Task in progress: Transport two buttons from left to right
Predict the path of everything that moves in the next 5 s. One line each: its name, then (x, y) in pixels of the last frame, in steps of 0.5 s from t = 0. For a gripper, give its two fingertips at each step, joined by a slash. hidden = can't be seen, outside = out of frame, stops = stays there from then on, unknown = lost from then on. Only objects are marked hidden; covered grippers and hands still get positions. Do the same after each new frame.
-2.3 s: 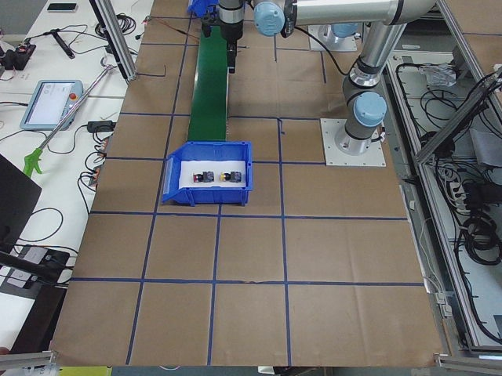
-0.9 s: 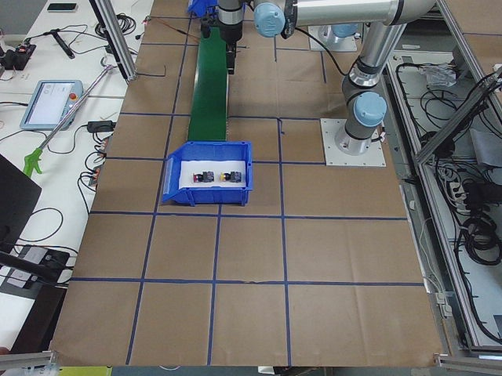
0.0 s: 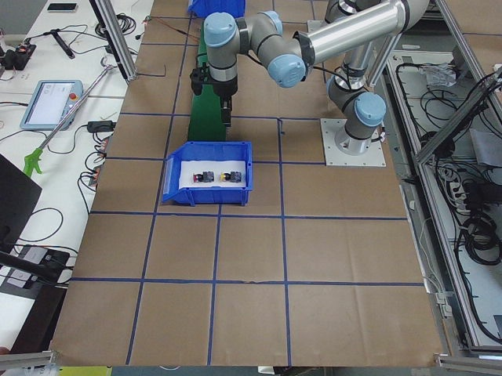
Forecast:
yellow-capped push button: (231, 177) (231, 177) (231, 177) (231, 177) (231, 177) (231, 177) (231, 177) (230, 175) (227, 171) (223, 166) (215, 146)
robot's left gripper: (228, 126)/(228, 106) (234, 158)/(235, 137) (235, 166)/(235, 145) (233, 173)/(233, 153) (232, 182)/(232, 162) (231, 187)/(232, 168) (233, 187)/(233, 169) (233, 184)/(233, 173) (230, 181)/(231, 172) (226, 174)/(227, 165) (211, 153)/(212, 144)

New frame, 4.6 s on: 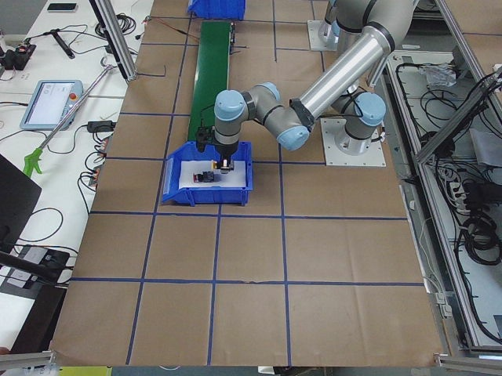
yellow-capped push button: (223, 165) (212, 139) (202, 113) (197, 100) (202, 106) (206, 110) (206, 110) (207, 106) (207, 102) (208, 99) hidden
robot's left gripper: (224, 172)/(225, 162) (206, 147)/(208, 137) (194, 116)/(197, 108) (202, 105)/(203, 98) (206, 112)/(207, 105) (208, 117)/(210, 110) (205, 116)/(208, 102) (201, 102)/(205, 86) (202, 91)/(206, 75) (199, 112)/(203, 94) (199, 144)/(203, 124)

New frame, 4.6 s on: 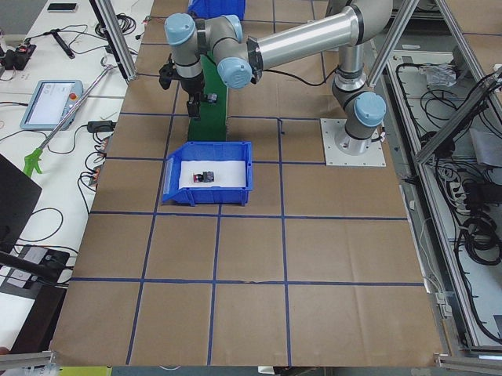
yellow-capped push button: (208, 98) hidden hidden hidden (209, 83) (209, 80) (209, 77) (209, 74) (210, 70) (210, 67) (210, 63)
red-capped push button: (204, 177) (204, 177) (204, 177) (204, 177) (204, 177) (204, 177) (204, 177) (204, 177) (203, 172) (203, 165) (202, 147)
robot's left gripper: (198, 119)/(202, 101) (199, 149)/(203, 129) (198, 164)/(201, 143) (200, 173)/(203, 153) (203, 182)/(206, 163) (203, 186)/(206, 167) (203, 186)/(205, 168) (201, 186)/(203, 170) (200, 181)/(201, 173) (199, 174)/(200, 166) (201, 155)/(202, 146)

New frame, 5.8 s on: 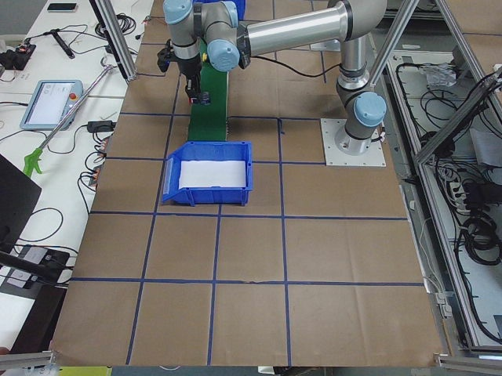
yellow-capped push button: (211, 58) hidden hidden hidden hidden hidden (212, 41) (209, 16) hidden hidden hidden
red-capped push button: (200, 98) (201, 102) (203, 107) (204, 110) (205, 108) (205, 105) (206, 101) (206, 98) (207, 94) (207, 91) (207, 88)
robot's left gripper: (197, 103)/(198, 96) (204, 101)/(206, 95) (203, 112)/(205, 106) (202, 114)/(204, 108) (199, 113)/(203, 98) (206, 99)/(210, 85) (225, 78)/(227, 63) (239, 70)/(241, 55) stops
robot's right gripper: (223, 8)/outside (214, 18)/(219, 10) (214, 25)/(219, 16) (212, 34)/(217, 25) (209, 40)/(213, 31) (210, 47)/(214, 37) (213, 46)/(214, 41) (210, 19)/(211, 14) outside outside outside

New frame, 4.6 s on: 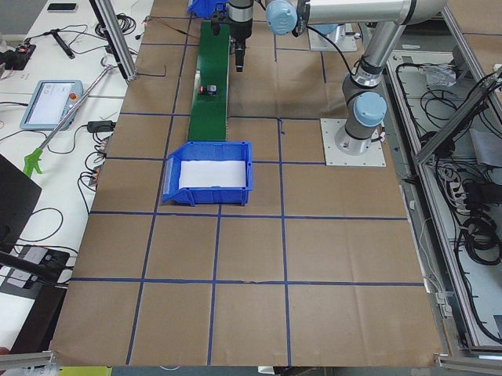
red-capped push button: (207, 90) (207, 87) (208, 84) (208, 81) (209, 78) (209, 75) (209, 72) (209, 68) (209, 65) (210, 62) (210, 59)
robot's right gripper: outside outside outside (231, 3)/outside (232, 5)/(233, 1) (230, 2)/outside outside outside outside outside outside

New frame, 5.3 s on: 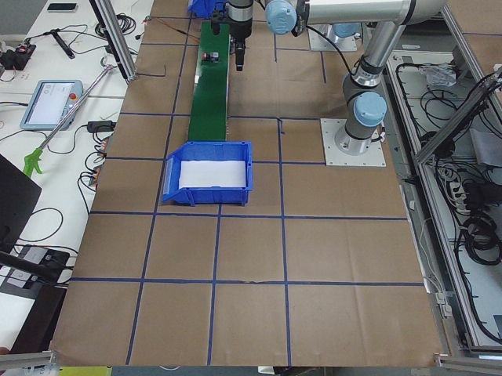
red-capped push button: (210, 57) (210, 54) (211, 51) (211, 48) (211, 45) (212, 42) (211, 39) (211, 31) (211, 24) hidden hidden
robot's right gripper: outside outside outside (219, 17)/(222, 8) (212, 34)/(215, 25) (211, 42)/(214, 32) (213, 46)/(216, 36) (218, 42)/(219, 37) (214, 13)/(215, 8) outside outside

